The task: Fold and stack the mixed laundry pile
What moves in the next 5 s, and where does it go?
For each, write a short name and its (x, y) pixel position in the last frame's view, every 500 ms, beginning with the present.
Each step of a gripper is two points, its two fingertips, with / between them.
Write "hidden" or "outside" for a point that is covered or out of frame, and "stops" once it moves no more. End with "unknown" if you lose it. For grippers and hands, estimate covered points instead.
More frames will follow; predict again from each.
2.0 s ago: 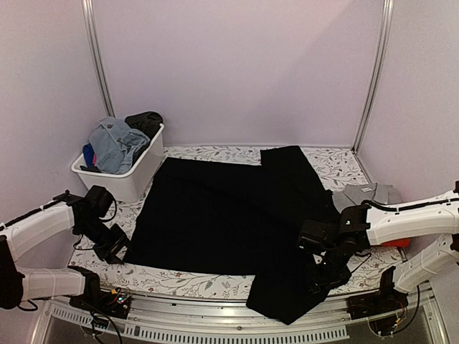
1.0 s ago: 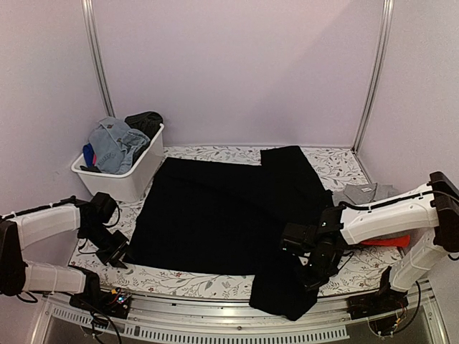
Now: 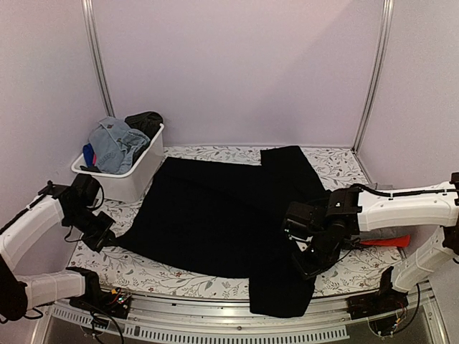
black t-shirt: (239, 226) (235, 226) (239, 218) (238, 210) stops
robot's left gripper: (117, 244)/(117, 244) (104, 235)/(104, 235) (110, 216)/(110, 216) (128, 199)/(128, 199) (132, 196)/(136, 193) (145, 184)/(169, 175) (220, 221)/(229, 237) (255, 255)/(254, 272) (267, 263)/(264, 279) (270, 263)/(270, 271) (278, 254)/(278, 254)
robot's right gripper: (303, 278)/(303, 278) (300, 281)/(300, 281) (303, 260)/(303, 260) (304, 233)/(304, 233) (303, 230)/(312, 230) (301, 225)/(315, 228) (289, 269)/(303, 269) (307, 262)/(319, 266) (310, 257)/(323, 263) (312, 245)/(324, 251) (313, 230)/(326, 237)

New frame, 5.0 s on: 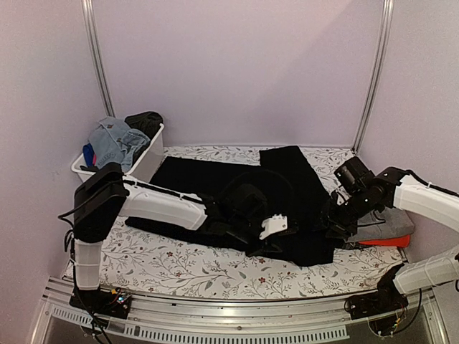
black t-shirt: (239, 207) (238, 207) (238, 206) (238, 207) (237, 208) (236, 209) (235, 211) (234, 222) stops
robot's left gripper: (280, 249)/(280, 249) (272, 198)/(273, 198) (229, 184)/(240, 189) (171, 208)/(183, 209) (156, 229)/(164, 230) (156, 212)/(167, 211) (151, 231)/(159, 229) (138, 259)/(147, 256) (140, 217)/(159, 210) (161, 165)/(183, 163) (168, 161)/(190, 161)
robot's right gripper: (313, 228)/(326, 235) (314, 216)/(324, 222) (294, 214)/(303, 219) (266, 225)/(276, 227) (269, 241)/(279, 241) (271, 223)/(282, 224) (271, 239)/(282, 239) (273, 264)/(284, 263) (275, 220)/(289, 223) (296, 151)/(307, 155) (294, 167)/(303, 169)

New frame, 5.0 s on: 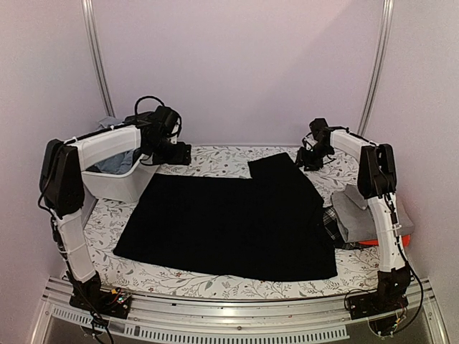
black t-shirt: (234, 224) (234, 224) (234, 224) (234, 224) (233, 225) (233, 226) (232, 226) (232, 226) (232, 226) (232, 226) (231, 235)
robot's left gripper: (168, 161)/(190, 161) (170, 161)/(190, 162) (156, 175)/(171, 176) (158, 173)/(174, 174) (164, 162)/(177, 169) (165, 171)/(172, 178) (170, 176)/(175, 181) (174, 179)/(174, 179) (168, 172)/(168, 172) (162, 176)/(162, 176) (153, 205)/(153, 205)
robot's right gripper: (294, 167)/(303, 169) (288, 166)/(296, 167) (291, 168)/(291, 168) (292, 163)/(292, 163) (290, 160)/(290, 160) (286, 169)/(286, 169) (287, 170)/(287, 170) (291, 167)/(291, 167) (295, 157)/(295, 157) (301, 168)/(301, 168) (304, 205)/(304, 205)

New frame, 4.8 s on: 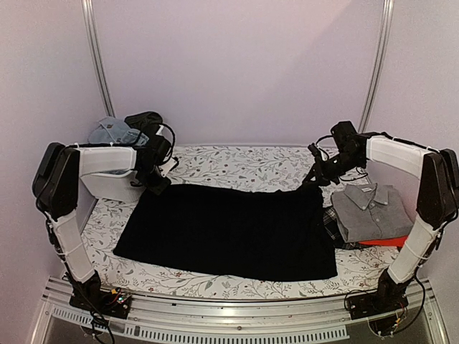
robot's left gripper: (159, 189)/(159, 189) (151, 211)/(151, 211) (147, 206)/(147, 206) (157, 164)/(157, 164) (155, 169)/(155, 169) (148, 199)/(148, 199) (129, 205)/(145, 208) (118, 205)/(132, 200) (125, 215)/(134, 205) stops
robot's right gripper: (303, 184)/(303, 184) (303, 213)/(303, 213) (301, 205)/(301, 205) (304, 156)/(305, 156) (304, 161)/(304, 161) (303, 202)/(304, 202) (304, 225)/(308, 226) (301, 201)/(310, 203) (290, 207)/(302, 209) (285, 210)/(301, 210) (287, 214)/(289, 214)

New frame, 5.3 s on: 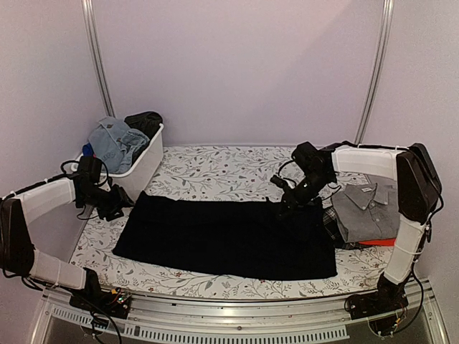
black t-shirt: (229, 239) (229, 239) (229, 239) (229, 239) (229, 239) (230, 240) (231, 240) (235, 242) (239, 244) (240, 244) (229, 242)
robot's left gripper: (124, 213)/(135, 204) (122, 212)/(134, 204) (132, 194)/(145, 189) (132, 194)/(146, 190) (134, 199)/(147, 195) (127, 210)/(139, 205) (129, 207)/(141, 202) (123, 206)/(134, 199) (143, 203)/(152, 200) (185, 212)/(193, 214) (140, 222)/(145, 223)
robot's right gripper: (277, 219)/(277, 219) (262, 243)/(270, 242) (269, 227)/(281, 228) (292, 246)/(300, 246) (271, 233)/(283, 233) (285, 247)/(297, 247) (241, 213)/(253, 212) (254, 248)/(264, 245) (261, 251)/(272, 248) (267, 234)/(282, 232) (277, 238)/(294, 237)

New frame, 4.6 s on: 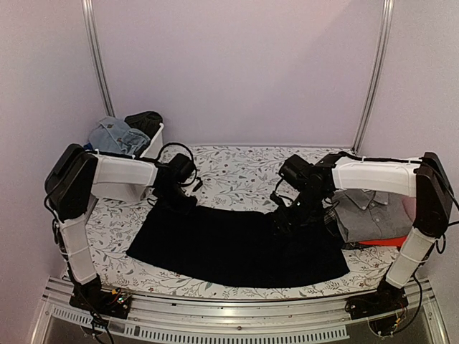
black t-shirt: (240, 244) (226, 242) (212, 229) (206, 221) (205, 219) (208, 209) (223, 211) (232, 213) stops
robot's left gripper: (184, 214)/(191, 217) (131, 222)/(137, 224) (123, 212)/(132, 214) (133, 209)/(143, 210) (154, 209)/(163, 211) (168, 225)/(176, 229) (225, 250)/(229, 253) (217, 206)/(224, 209) (186, 210)/(195, 212) (183, 232)/(190, 235) (177, 262)/(183, 265)
robot's right gripper: (272, 238)/(288, 235) (273, 235)/(290, 233) (260, 220)/(272, 219) (255, 197)/(268, 195) (265, 221)/(274, 220) (271, 188)/(275, 189) (276, 173)/(282, 174) (266, 165)/(278, 168) (240, 200)/(252, 200) (255, 181)/(265, 183) (265, 188)/(273, 187)

